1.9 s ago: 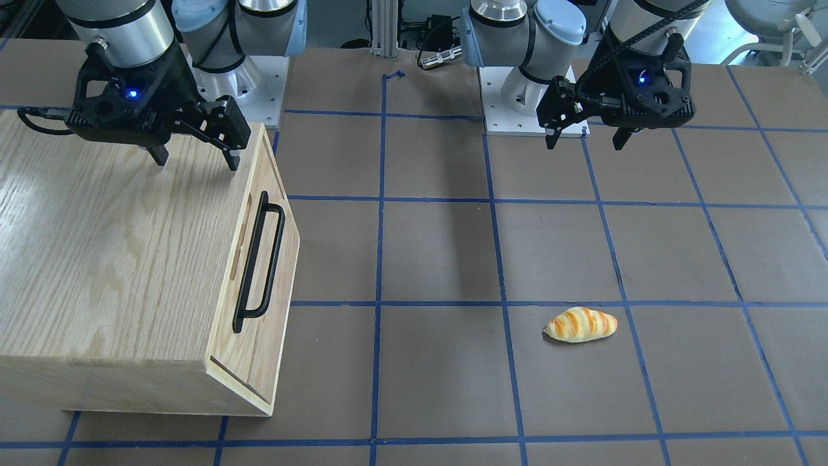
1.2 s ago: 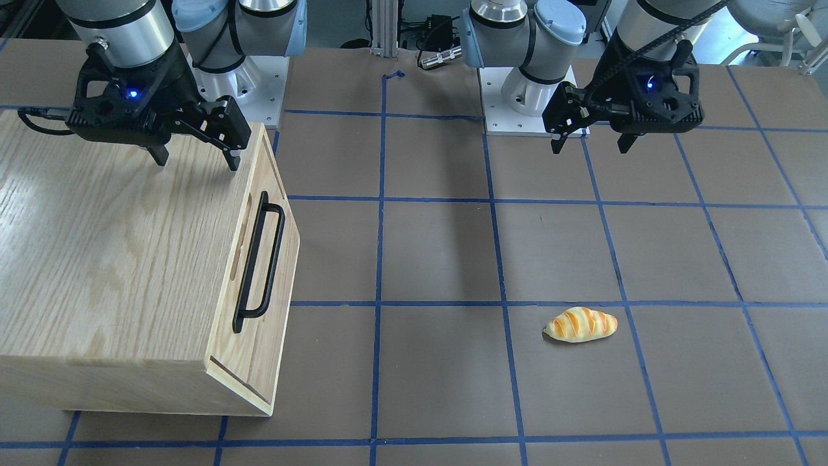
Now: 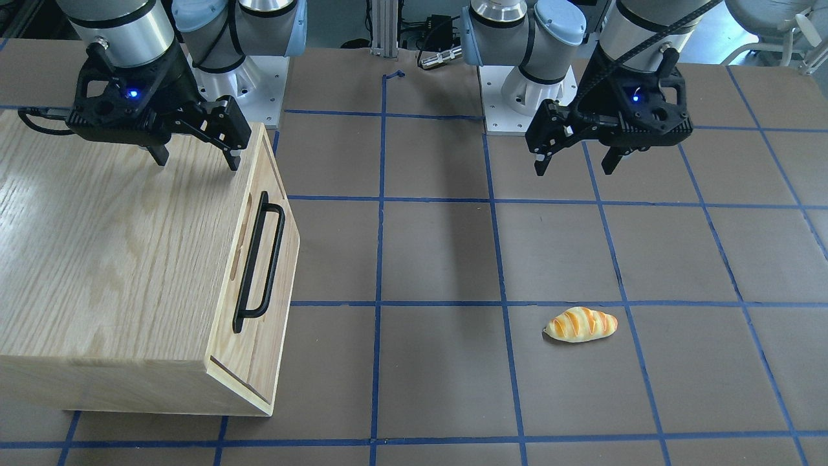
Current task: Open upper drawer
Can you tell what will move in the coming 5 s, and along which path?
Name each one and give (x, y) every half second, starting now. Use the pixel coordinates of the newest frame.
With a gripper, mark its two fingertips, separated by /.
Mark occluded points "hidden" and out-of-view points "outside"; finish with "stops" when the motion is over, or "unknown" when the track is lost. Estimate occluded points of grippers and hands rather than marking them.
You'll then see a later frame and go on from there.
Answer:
robot's left gripper: (602, 170)/(541, 172) (537, 198)/(476, 198) (450, 214)/(389, 211) (395, 222)/(334, 221) (357, 238)/(296, 237) (348, 247)/(287, 246) (337, 257)/(276, 254) (333, 265)/(272, 260) (329, 264)/(268, 259) (318, 260)/(255, 254) (320, 265)/(258, 260)

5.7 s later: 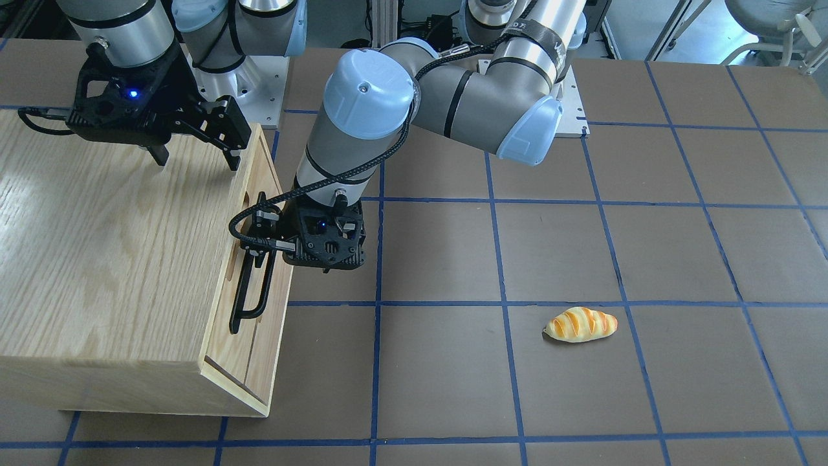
wooden upper drawer with black handle: (248, 260) (253, 261) (257, 263) (263, 263) (270, 264) (278, 265) (284, 266) (288, 266) stops
robot's left gripper: (322, 268)/(261, 264) (335, 277)/(274, 274) (349, 277)/(288, 275) (362, 273)/(301, 274) (382, 269)/(322, 273) (398, 268)/(338, 273) (417, 268)/(358, 275) (427, 265)/(367, 272) (446, 262)/(386, 269) (456, 260)/(396, 266) (480, 248)/(418, 251)

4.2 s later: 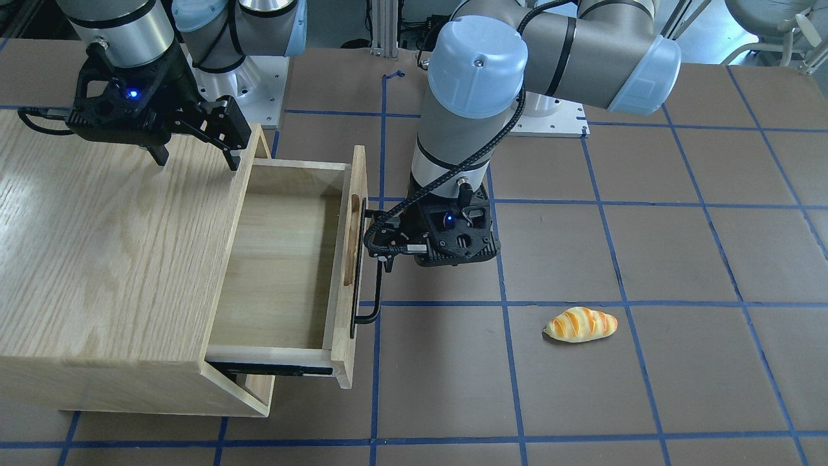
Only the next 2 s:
robot's left gripper: (451, 261)/(391, 267) (459, 256)/(399, 263) (525, 237)/(460, 236) (598, 199)/(532, 204) (642, 189)/(576, 192)

